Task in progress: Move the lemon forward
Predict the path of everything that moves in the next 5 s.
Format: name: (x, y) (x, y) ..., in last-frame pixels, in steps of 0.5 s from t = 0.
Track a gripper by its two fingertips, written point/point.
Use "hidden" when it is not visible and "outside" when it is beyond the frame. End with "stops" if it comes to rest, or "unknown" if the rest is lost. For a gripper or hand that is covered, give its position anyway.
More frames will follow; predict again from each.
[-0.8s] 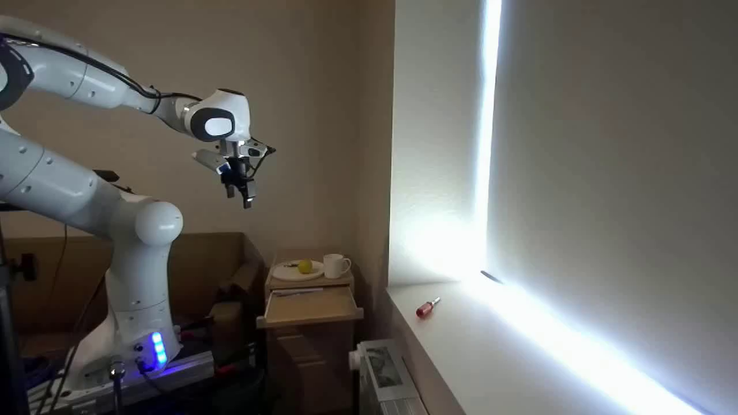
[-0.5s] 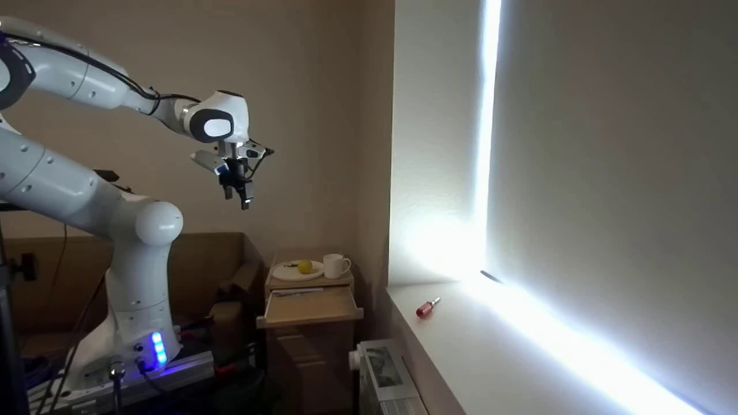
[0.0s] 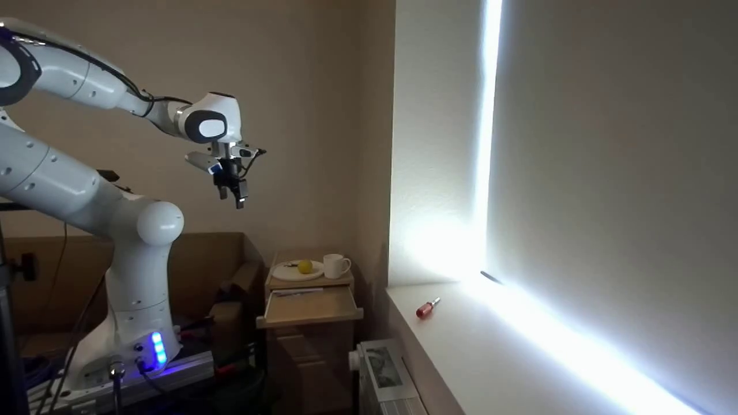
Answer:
gripper: (241, 207)/(225, 199) (238, 226)/(223, 222) (235, 233)/(224, 229) (243, 239)/(237, 236) (249, 228)/(251, 223) (250, 233)/(255, 228) (261, 241)/(271, 235) (263, 242)/(275, 236) (274, 249)/(289, 243) (281, 251)/(298, 246) (287, 257)/(305, 254)

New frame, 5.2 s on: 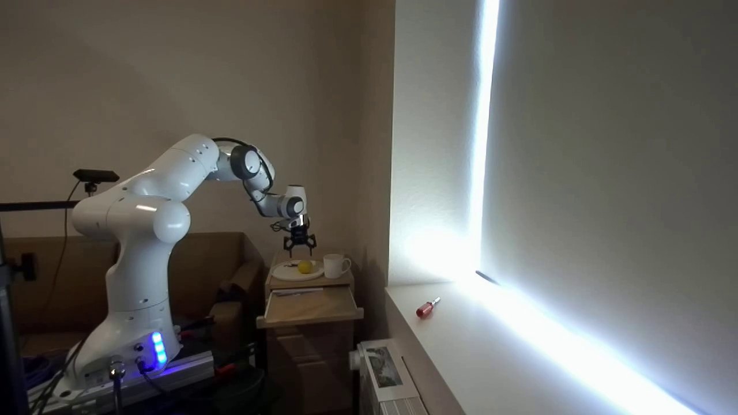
yellow lemon: (304, 266) (304, 266) (304, 266) (304, 266) (304, 266) (304, 266) (303, 267) (302, 260) (303, 247) (309, 260) (313, 281)
gripper: (292, 258)/(310, 255) (302, 257)/(320, 255) (299, 261)/(317, 260) (294, 262)/(312, 261) (293, 264)/(311, 263) (294, 269)/(312, 268) (296, 267)/(310, 267) (297, 265)/(310, 264) (297, 245)/(311, 245) (299, 255)/(314, 257) (307, 283)/(323, 285)

